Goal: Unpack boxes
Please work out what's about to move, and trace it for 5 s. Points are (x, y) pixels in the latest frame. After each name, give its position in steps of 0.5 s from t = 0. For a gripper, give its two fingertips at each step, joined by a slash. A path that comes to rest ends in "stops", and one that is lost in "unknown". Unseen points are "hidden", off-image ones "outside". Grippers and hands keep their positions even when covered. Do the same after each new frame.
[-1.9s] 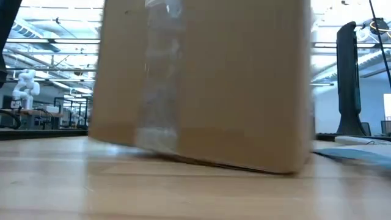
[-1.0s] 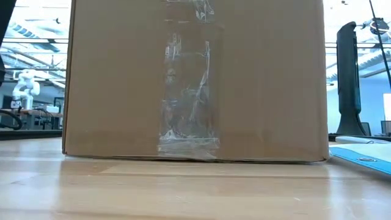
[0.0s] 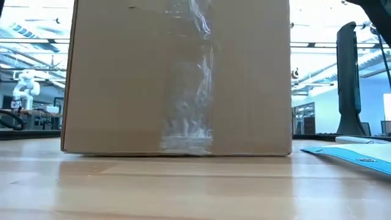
brown cardboard box: (181, 64) (186, 71) (193, 75) (192, 79) (192, 78) (192, 78) (189, 79) (185, 79) (187, 77) (186, 75) (184, 72)
left gripper: outside outside (151, 22)/(158, 20) (167, 12)/(170, 9) outside outside outside (148, 32)/(153, 31) (147, 29)/(152, 28) (145, 26)/(150, 25) (140, 19)/(144, 18)
right gripper: outside outside (206, 45)/(213, 45) (206, 56)/(213, 56) (206, 56)/(213, 56) (206, 52)/(213, 52) (206, 36)/(211, 36) (205, 20)/(209, 19) (206, 27)/(211, 27) (205, 23)/(210, 23) outside

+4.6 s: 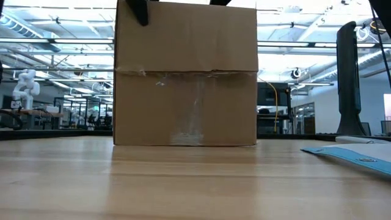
brown cardboard box: (186, 75) (184, 71) (181, 67) (172, 66) (162, 65) (152, 65) (144, 64) (136, 63) (136, 63) (137, 64) (125, 62)
left gripper: (145, 26)/(149, 24) (139, 17)/(143, 17) (133, 9)/(137, 9) outside outside outside outside outside outside outside outside
right gripper: (205, 21)/(210, 21) outside outside outside outside outside (223, 49)/(228, 49) (221, 74)/(226, 74) (223, 84)/(228, 84) (224, 98)/(229, 98) (226, 99)/(231, 99)

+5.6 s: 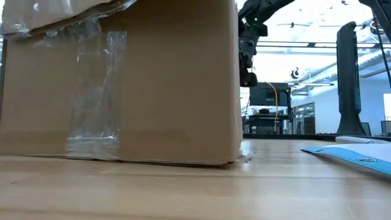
brown cardboard box: (129, 63) (147, 64) (149, 64) (161, 63) (169, 62) (167, 60) (167, 60) (168, 60) (163, 60) (155, 59) (150, 57)
right gripper: (231, 98)/(236, 98) (263, 89)/(267, 89) (279, 62)/(284, 65) outside outside outside outside (306, 48)/(313, 58) (284, 93)/(295, 101) (276, 102)/(285, 114) (305, 72)/(312, 76)

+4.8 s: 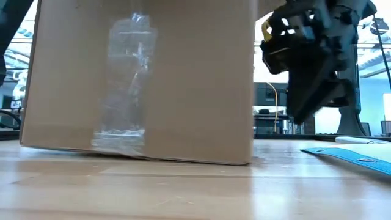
brown cardboard box: (147, 57) (154, 56) (158, 55) (168, 59) (172, 62) (170, 62) (170, 60) (171, 59) (174, 62) (211, 71) (212, 75)
right gripper: (288, 115)/(297, 124) (331, 9)/(335, 5) outside outside outside outside outside outside (251, 23)/(258, 32) (255, 29)/(263, 38) outside

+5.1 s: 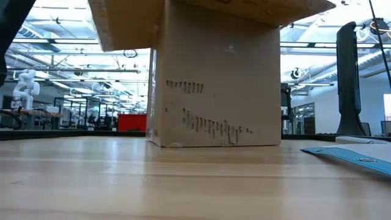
brown cardboard box: (213, 75) (212, 77) (214, 77) (219, 75) (219, 72) (213, 67) (208, 64) (210, 65) (211, 65) (211, 65) (222, 65)
left gripper: outside outside (198, 24)/(195, 23) (193, 28)/(192, 26) (189, 31)/(191, 28) outside outside outside outside outside outside

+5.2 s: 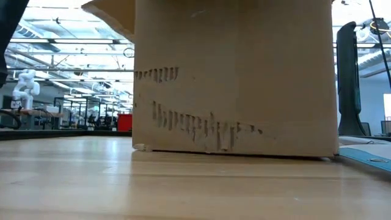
brown cardboard box: (229, 64) (229, 64) (229, 64) (228, 65) (241, 47) (258, 18) (258, 7) (274, 14) (269, 21) (259, 6) (244, 3)
left gripper: outside outside outside outside outside outside outside outside (180, 35)/(183, 32) (182, 27)/(185, 23) (172, 15)/(175, 12)

